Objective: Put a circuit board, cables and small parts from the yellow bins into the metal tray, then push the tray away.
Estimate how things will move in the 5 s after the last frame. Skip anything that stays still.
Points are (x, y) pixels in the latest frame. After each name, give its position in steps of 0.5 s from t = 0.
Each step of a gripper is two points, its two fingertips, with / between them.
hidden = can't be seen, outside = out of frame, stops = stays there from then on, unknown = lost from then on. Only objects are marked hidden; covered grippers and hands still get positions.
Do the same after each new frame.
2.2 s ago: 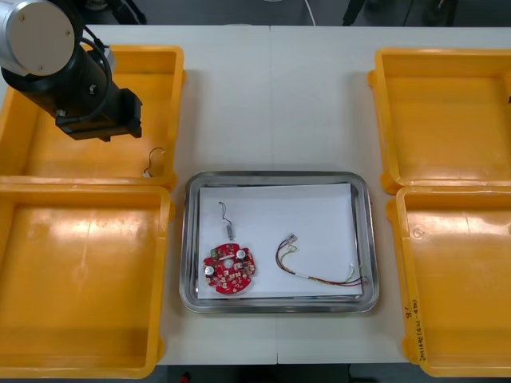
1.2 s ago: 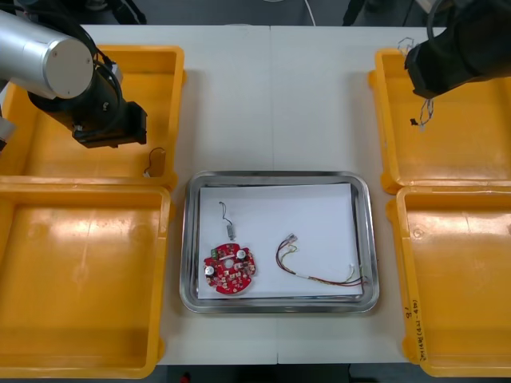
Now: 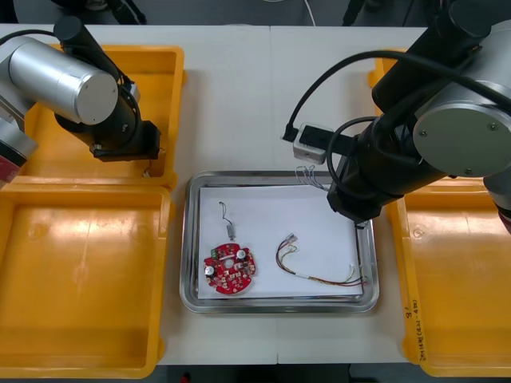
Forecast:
white wire bundle with black connector: (331, 194) (316, 204) (311, 211) (307, 215) stops
small silver motor with curved wire: (152, 163) (152, 163) (152, 163) (152, 163) (145, 162) (139, 159) (117, 147) (103, 146) stops
robot's left gripper: (159, 157)/(136, 158) (158, 159)/(135, 161) (159, 163)/(136, 165) (153, 165)/(139, 166) (146, 165)/(146, 165) (140, 156)/(140, 156) (120, 141)/(120, 141) (104, 142)/(104, 142) (113, 140)/(92, 140) (103, 145)/(80, 146) (103, 142)/(79, 142)
robot's right gripper: (332, 196)/(332, 196) (321, 206)/(321, 206) (313, 214)/(313, 213) (305, 219)/(305, 218) (304, 217)/(304, 216) (304, 219)/(305, 213) (305, 229)/(307, 203) (324, 229)/(327, 203) (332, 201)/(346, 178) (368, 170)/(390, 155) (418, 150)/(444, 137)

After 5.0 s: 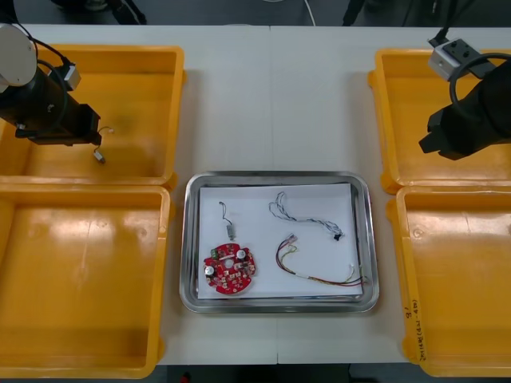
small silver motor with curved wire: (102, 145) (102, 145) (102, 145) (102, 145) (107, 147) (109, 147) (107, 144) (109, 137) (137, 136) (174, 154) (203, 176)
robot's left gripper: (103, 142)/(79, 142) (108, 147)/(84, 146) (115, 157)/(92, 157) (114, 156)/(91, 156) (106, 156)/(101, 156) (106, 155)/(101, 155) (101, 157)/(95, 157) (102, 147)/(96, 146) (132, 146)/(126, 147) (170, 163)/(164, 164) (196, 185)/(190, 186)
robot's right gripper: (418, 150)/(444, 137) (471, 146)/(501, 139) (505, 163)/outside outside outside stops

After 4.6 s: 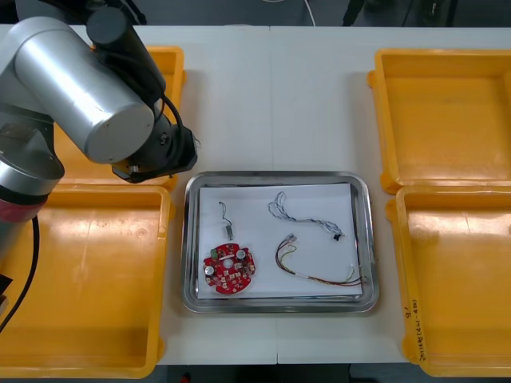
small silver motor with curved wire: (181, 157) (205, 177) hidden hidden hidden hidden (221, 205) stops
robot's left gripper: (177, 168)/(170, 169) (200, 188)/(194, 188) (212, 203)/(206, 203) (221, 210)/(215, 210) (223, 213)/(216, 214) (234, 212)/(209, 214) (238, 209)/(212, 212) (227, 192)/(200, 196) (181, 158)/(152, 164) (139, 125)/(110, 132) (89, 117)/(59, 119)
robot's right gripper: outside outside outside outside outside outside outside outside outside outside (470, 188)/(497, 182)

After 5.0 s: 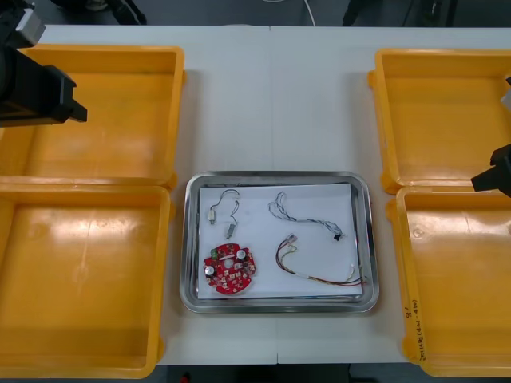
robot's left gripper: (89, 117)/(59, 119) (62, 157)/(33, 159) (38, 173)/(9, 176) (39, 188)/(8, 191) (46, 190)/(15, 191) (47, 199)/(16, 201) (46, 206)/(16, 207) (50, 210)/(19, 211) stops
robot's right gripper: (470, 188)/(497, 182) (411, 198)/(433, 184) (351, 227)/(368, 205) (321, 248)/(334, 222) (300, 276)/(307, 247) (280, 296)/(284, 266) (275, 312)/(277, 281) (279, 321)/(280, 291) (274, 329)/(274, 299) (275, 329)/(275, 300) (275, 316)/(275, 308)

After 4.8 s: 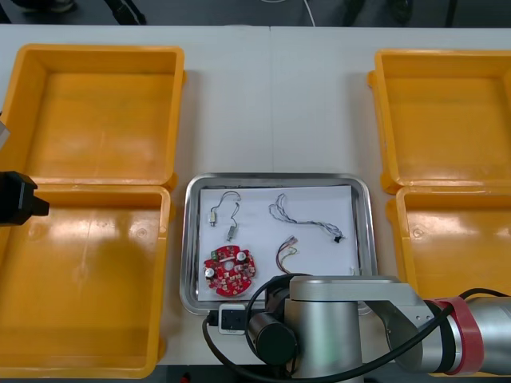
white wire bundle with black connector: (307, 219) (306, 218) (303, 215) (302, 206) (304, 196) (305, 184) (306, 171) (306, 157) (306, 143) (306, 129) (307, 115)
small silver motor with curved wire: (222, 207) (221, 206) (219, 203) (218, 195) (221, 186) (223, 175) (225, 161) (227, 147) (228, 133) (229, 119) (232, 101)
small silver motor with kinked wire: (234, 223) (233, 221) (231, 218) (230, 210) (232, 201) (235, 190) (237, 175) (238, 160) (238, 145) (239, 131) (242, 113)
metal tray lined with white paper: (279, 244) (278, 243) (277, 239) (276, 229) (280, 219) (282, 206) (282, 191) (282, 175) (281, 161) (281, 146) (281, 129)
round red circuit board: (229, 271) (229, 270) (227, 266) (227, 257) (230, 247) (233, 234) (234, 218) (236, 202) (236, 187) (236, 171) (237, 153)
multicoloured cable harness: (317, 267) (316, 266) (314, 262) (313, 252) (316, 241) (318, 228) (318, 212) (318, 197) (317, 181) (316, 167) (316, 150)
robot's right gripper: (276, 322)/(275, 306) (274, 314)/(274, 306) (274, 312)/(273, 304) (270, 299)/(270, 291) (278, 288)/(277, 280) (282, 273)/(281, 266) (283, 256)/(283, 249) (281, 238)/(281, 232) (280, 221)/(280, 215) (280, 204)/(280, 198) (279, 187)/(279, 181)

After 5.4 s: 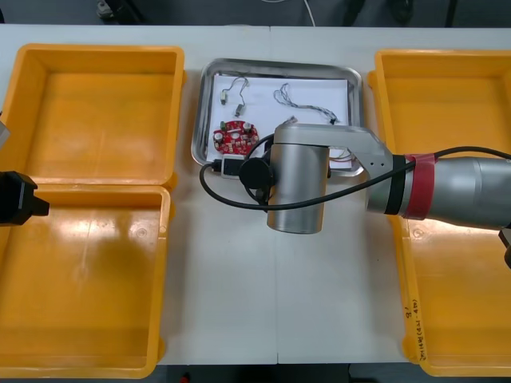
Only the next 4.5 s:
white wire bundle with black connector: (306, 105) (300, 95) (296, 89) (295, 84) stops
small silver motor with curved wire: (232, 89) (228, 81) (223, 75) stops
small silver motor with kinked wire: (242, 101) (237, 93) (232, 86) (231, 81) stops
metal tray lined with white paper: (279, 117) (274, 108) (271, 101) (270, 97) stops
round red circuit board: (236, 140) (231, 130) (227, 123) (225, 119) stops
multicoloured cable harness: (313, 139) (307, 128) (303, 123) (302, 119) stops
robot's right gripper: (275, 174)/(275, 168) (269, 162)/(269, 157) (264, 155)/(264, 150) (263, 150)/(263, 144) (266, 156)/(267, 137) (269, 162)/(271, 140) (264, 171)/(266, 147) (283, 181)/(289, 155) (349, 185)/(363, 160) (416, 176)/(442, 163)

